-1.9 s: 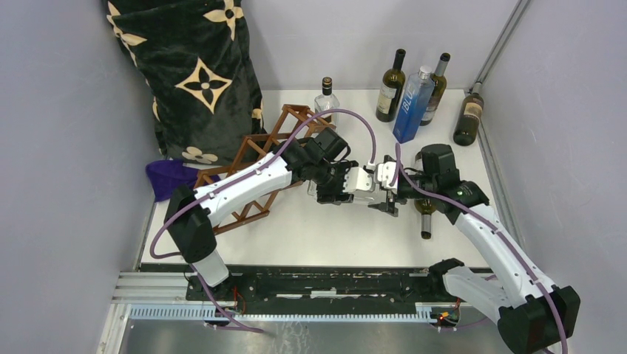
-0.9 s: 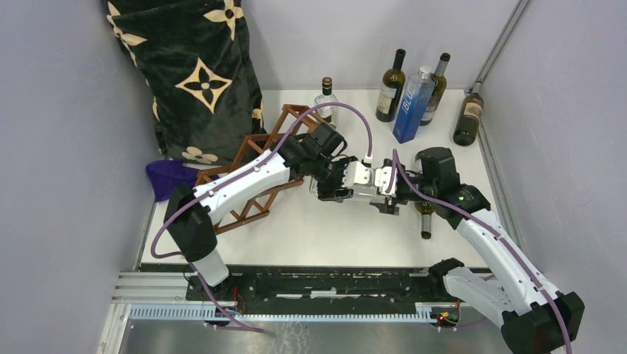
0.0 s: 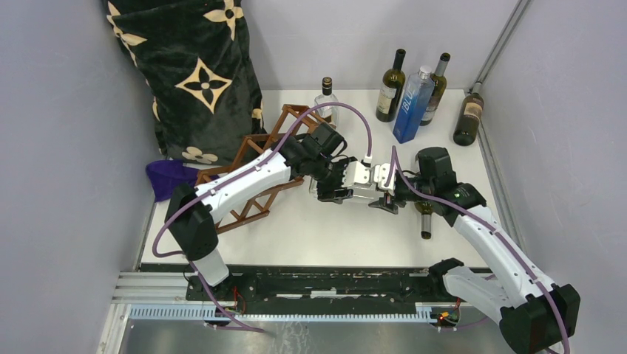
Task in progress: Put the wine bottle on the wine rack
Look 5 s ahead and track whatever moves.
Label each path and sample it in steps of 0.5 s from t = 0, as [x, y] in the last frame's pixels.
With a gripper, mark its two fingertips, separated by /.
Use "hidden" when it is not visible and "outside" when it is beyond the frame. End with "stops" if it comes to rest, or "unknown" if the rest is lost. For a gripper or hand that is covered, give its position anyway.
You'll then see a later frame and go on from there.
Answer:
clear empty glass bottle: [352, 190] [355, 197] [355, 191] [355, 183] [352, 182] [345, 192] [338, 201] [330, 199] [323, 194] [314, 187] [302, 179]
robot's left gripper: [345, 185]/[342, 203] [346, 185]/[342, 212] [347, 171]/[345, 201] [339, 131]/[351, 163] [320, 95]/[346, 122] [313, 98]/[340, 121] [300, 98]/[330, 119] [296, 98]/[327, 118] stops
robot's right gripper: [369, 203]/[371, 183] [370, 208]/[373, 190] [375, 203]/[380, 187] [372, 201]/[379, 187] [361, 201]/[369, 188] [352, 220]/[360, 208] [344, 219]/[353, 209] [335, 213]/[345, 205] [328, 210]/[338, 202] [319, 201]/[329, 194] [308, 191]/[317, 185]

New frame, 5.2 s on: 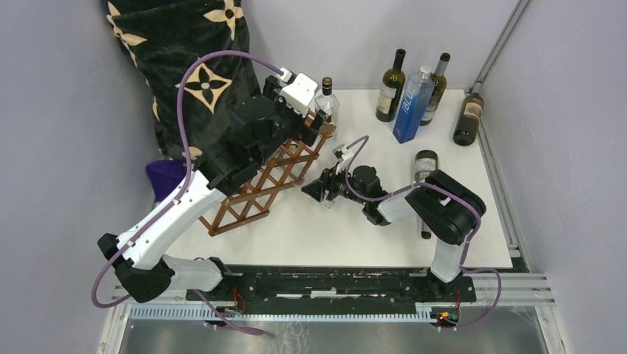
clear empty glass bottle: [296, 174] [289, 168] [285, 165] stops
robot's left gripper: [292, 95]/[322, 116] [288, 95]/[319, 116] [287, 94]/[317, 115] [289, 95]/[319, 116] [294, 100]/[324, 120] [305, 109]/[334, 122] [305, 118]/[333, 126] [295, 125]/[321, 133] [291, 132]/[317, 139] [290, 135]/[316, 141] [296, 134]/[320, 139]
robot's right gripper: [303, 188]/[312, 182] [294, 180]/[304, 175] [288, 178]/[300, 171] [290, 181]/[306, 169] [308, 190]/[320, 169] [352, 177]/[366, 149] [399, 170]/[423, 150] [421, 179]/[449, 172] [417, 191]/[442, 186] [411, 199]/[434, 198] [412, 196]/[432, 196]

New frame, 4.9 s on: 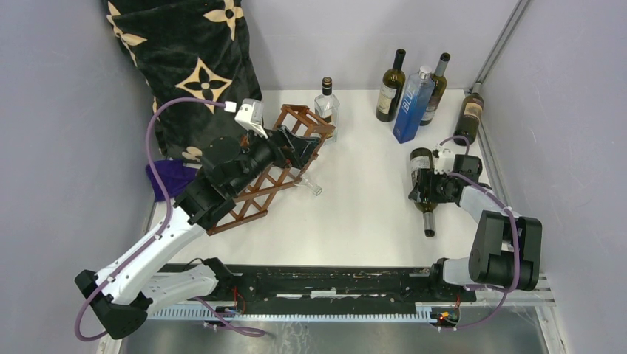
green wine bottle with brown label: [424, 187] [416, 195] [401, 197] [388, 200] [376, 214] [370, 221] [369, 223] [368, 225] [360, 224] [356, 220] [353, 219]
robot's left gripper: [295, 133]/[319, 138] [311, 139]/[333, 143] [327, 157]/[346, 163] [335, 166]/[350, 191] [342, 187]/[346, 219] [357, 200]/[353, 231] [360, 205]/[352, 233] [360, 208]/[352, 231] [348, 209]/[342, 233] [342, 205]/[338, 230] [339, 202]/[335, 227]
robot's right gripper: [412, 196]/[432, 196] [406, 202]/[425, 201] [394, 206]/[407, 203] [384, 213]/[394, 203] [374, 227]/[380, 212] [370, 234]/[374, 218] [368, 236]/[371, 220] [367, 237]/[371, 220] [370, 236]/[373, 213] stops

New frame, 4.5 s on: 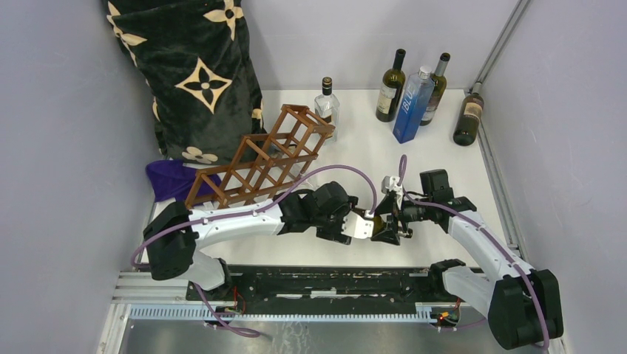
green wine bottle with brown label: [356, 220] [353, 219] [351, 218] [349, 218] [348, 218] [348, 217] [347, 217] [344, 216] [330, 220] [312, 227] [301, 224]
robot's left gripper: [342, 205]/[338, 229] [339, 202]/[335, 226] [336, 201]/[333, 226] [334, 201]/[330, 226] [333, 201]/[330, 226] [333, 195]/[331, 225] [330, 193]/[331, 225] [325, 179]/[335, 213] [307, 134]/[335, 161] [286, 129]/[318, 150] [279, 129]/[312, 148]
robot's right gripper: [371, 238]/[372, 213] [370, 238]/[371, 215] [371, 235]/[372, 215] [371, 236]/[372, 219] [372, 232]/[372, 223] [371, 231]/[372, 222] [370, 232]/[370, 223] [370, 232]/[370, 222] [356, 240]/[357, 231] [336, 252]/[339, 244] [323, 248]/[328, 240]

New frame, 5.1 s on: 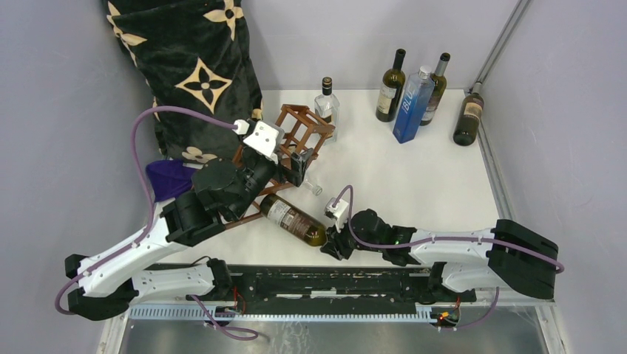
green wine bottle with brown label: [298, 223] [289, 224] [283, 221] [274, 215] [265, 208] [257, 202] stops
robot's left gripper: [278, 129]/[311, 148] [273, 133]/[307, 152] [269, 133]/[302, 152] [271, 137]/[304, 158] [270, 137]/[303, 158] [269, 136]/[301, 157] [267, 136]/[300, 156] [268, 111]/[303, 127] [264, 42]/[301, 48] [289, 19]/[314, 13] [330, 61]/[355, 67]
robot's right gripper: [321, 248]/[326, 240] [311, 249]/[316, 242] [302, 246]/[308, 240] [287, 238]/[294, 233] [275, 231]/[281, 226] [269, 226]/[276, 223] [258, 218]/[275, 208] [272, 231]/[286, 214] [315, 216]/[320, 185] [368, 172]/[383, 147] [402, 126]/[424, 101]

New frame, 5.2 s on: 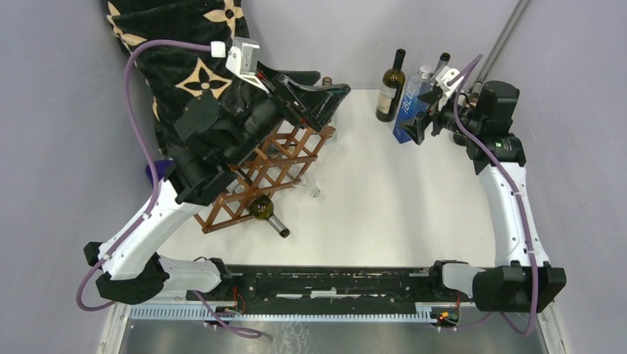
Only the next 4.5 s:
clear liquor bottle with gold label: [326, 111] [326, 111] [326, 111] [339, 115] [352, 119] [372, 143] [377, 178] [371, 194] stops
robot's left gripper: [319, 72]/[346, 83] [285, 79]/[312, 86] [272, 101]/[301, 113] [274, 111]/[301, 125] [278, 113]/[304, 128] [300, 124]/[319, 143] [338, 184]/[353, 210] [342, 196]/[362, 221] [344, 194]/[366, 216] [329, 175]/[354, 192]
robot's right gripper: [398, 122]/[419, 97] [342, 100]/[357, 74] [322, 97]/[339, 75] [318, 94]/[333, 79] [326, 94]/[331, 88] [385, 114]/[392, 109] [385, 165]/[389, 158] [379, 177]/[382, 170] stops

